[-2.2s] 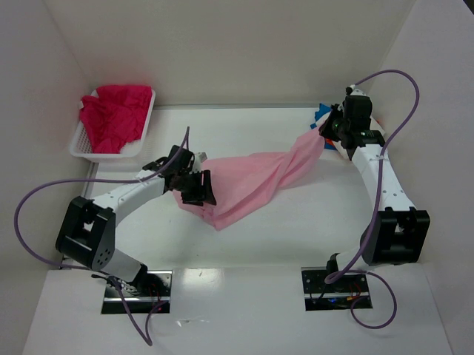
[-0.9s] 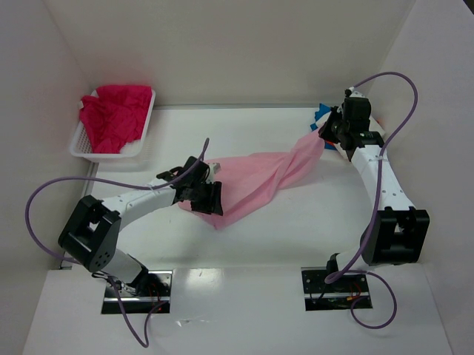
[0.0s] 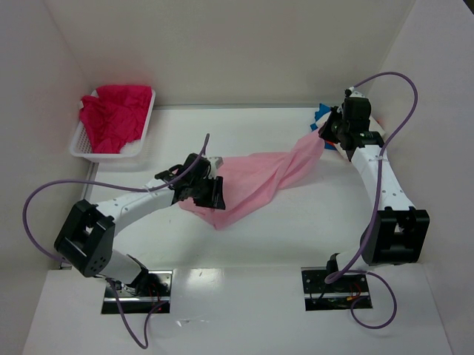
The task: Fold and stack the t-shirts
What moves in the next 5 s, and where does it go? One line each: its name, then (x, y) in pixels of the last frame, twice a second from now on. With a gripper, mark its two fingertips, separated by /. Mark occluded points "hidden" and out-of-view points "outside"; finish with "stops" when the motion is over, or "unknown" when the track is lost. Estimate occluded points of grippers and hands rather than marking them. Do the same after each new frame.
pink t-shirt: (244, 182) (244, 182) (242, 145) (242, 108) (247, 106) (248, 138) (249, 170) (250, 197) (248, 188) (244, 176) (242, 178)
robot's left gripper: (216, 207)/(225, 208) (221, 208)/(221, 208) (206, 146)/(206, 146) (144, 65)/(144, 65) (135, 60)/(135, 60) (81, 99)/(81, 99) (158, 142)/(158, 142) (171, 161)/(171, 161) (170, 136)/(170, 136) (169, 125)/(169, 125) (164, 134)/(164, 134)
robot's right gripper: (320, 131)/(320, 131) (320, 131)/(320, 131) (323, 112)/(323, 112) (352, 52)/(352, 52) (373, 47)/(373, 47) (415, 68)/(415, 68) (340, 104)/(340, 104) (313, 133)/(313, 133) (309, 126)/(309, 126) (306, 110)/(306, 110) (305, 133)/(305, 133)

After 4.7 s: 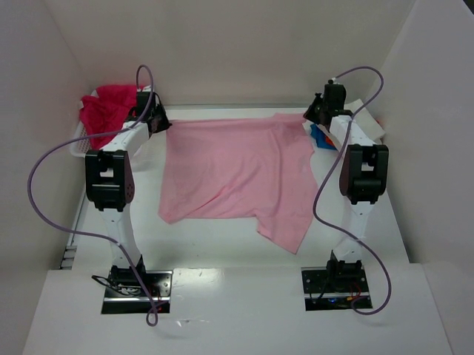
pink t-shirt: (243, 172) (242, 182) (241, 190) (242, 191) (242, 191) (242, 191) (242, 191) (242, 192) (241, 193) stops
robot's left gripper: (167, 125)/(167, 125) (160, 139)/(160, 139) (159, 156)/(159, 156) (152, 159)/(161, 155) (158, 150)/(169, 146) (174, 162)/(183, 159) (164, 164)/(174, 160) (164, 164)/(167, 163) (166, 158)/(166, 158) (166, 156)/(166, 156) (165, 155)/(169, 154)
robot's right gripper: (305, 116)/(305, 116) (306, 142)/(306, 142) (304, 163)/(304, 163) (300, 165)/(308, 170) (296, 151)/(309, 158) (280, 157)/(290, 161) (267, 162)/(277, 165) (271, 164)/(272, 165) (272, 165)/(274, 166) (265, 182)/(265, 182) (265, 179)/(278, 183)

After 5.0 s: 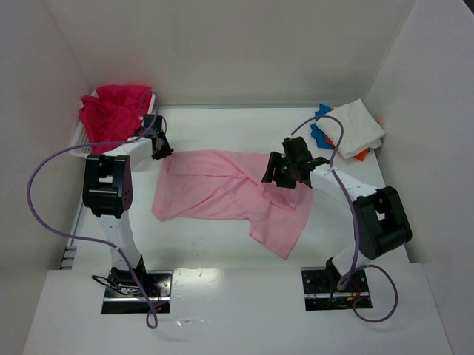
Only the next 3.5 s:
pink t-shirt: (238, 194) (238, 194) (238, 194) (238, 192) (242, 184) (245, 172) (238, 166) (238, 166)
robot's left gripper: (165, 155)/(168, 154) (171, 155)/(180, 151) (173, 156)/(178, 154) (172, 155)/(172, 155) (168, 151)/(168, 151) (165, 143)/(165, 143) (162, 131)/(165, 130) (165, 143)/(174, 139)
robot's right gripper: (263, 180)/(277, 184) (301, 161)/(314, 168) (305, 160)/(315, 165) (306, 159)/(306, 159) (308, 137)/(308, 137) (305, 125)/(305, 125) (299, 123)/(305, 126) (294, 133)/(307, 139)

